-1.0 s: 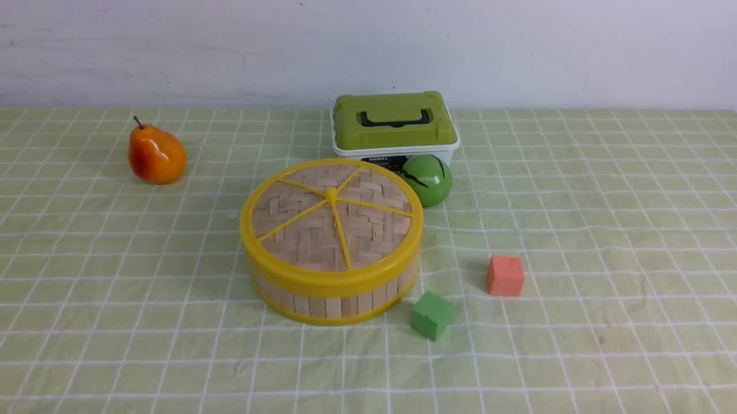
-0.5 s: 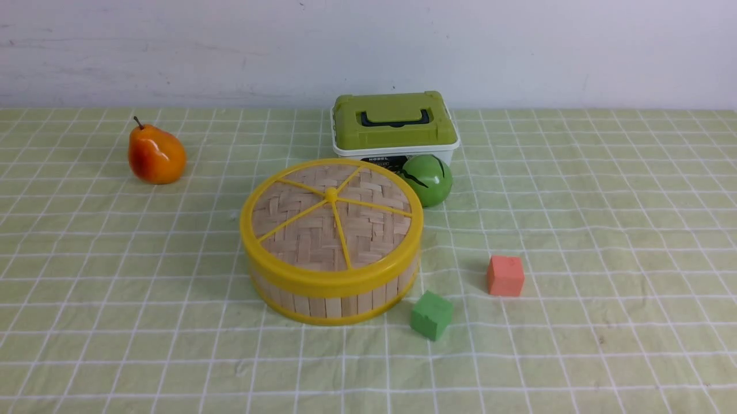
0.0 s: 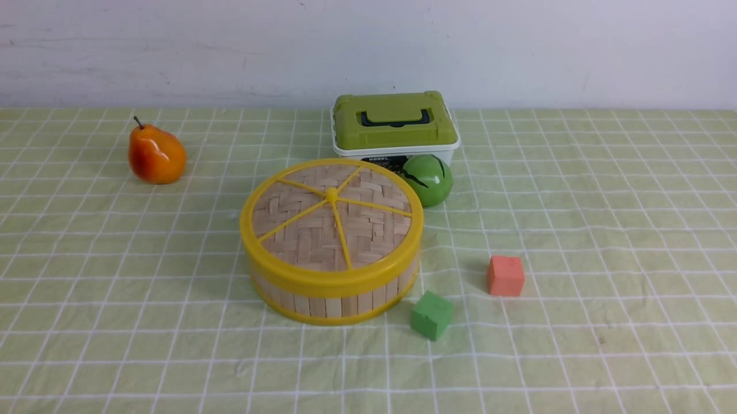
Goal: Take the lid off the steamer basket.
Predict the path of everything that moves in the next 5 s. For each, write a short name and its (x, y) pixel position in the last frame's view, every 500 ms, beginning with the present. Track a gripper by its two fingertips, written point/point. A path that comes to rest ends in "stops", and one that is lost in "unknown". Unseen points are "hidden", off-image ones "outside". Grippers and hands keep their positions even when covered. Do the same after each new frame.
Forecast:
yellow-rimmed woven steamer lid: (332, 222) (332, 222) (332, 222) (332, 222) (332, 222) (332, 222) (332, 222) (328, 200) (304, 121) (246, 175) (189, 229)
robot's left gripper: outside outside outside outside (95, 171)/(95, 171) (264, 164)/(264, 164) (327, 164)/(354, 171) (329, 186)/(338, 188) (253, 22)/(265, 24) (79, 216)/(91, 214) (147, 226)/(164, 223)

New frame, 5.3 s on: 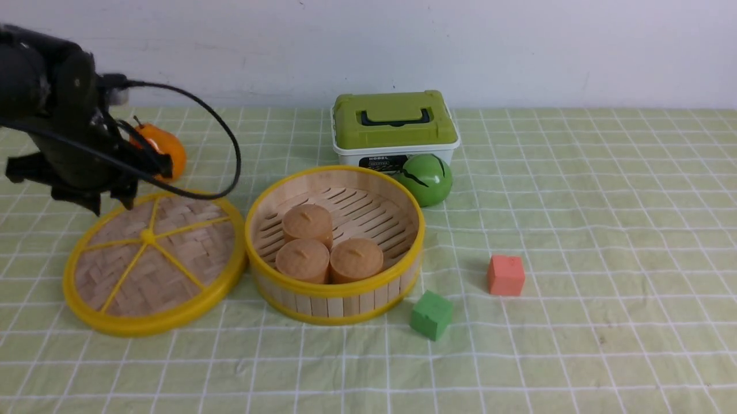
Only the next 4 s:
robot's left gripper: (100, 201)/(130, 200) outside outside outside outside stops

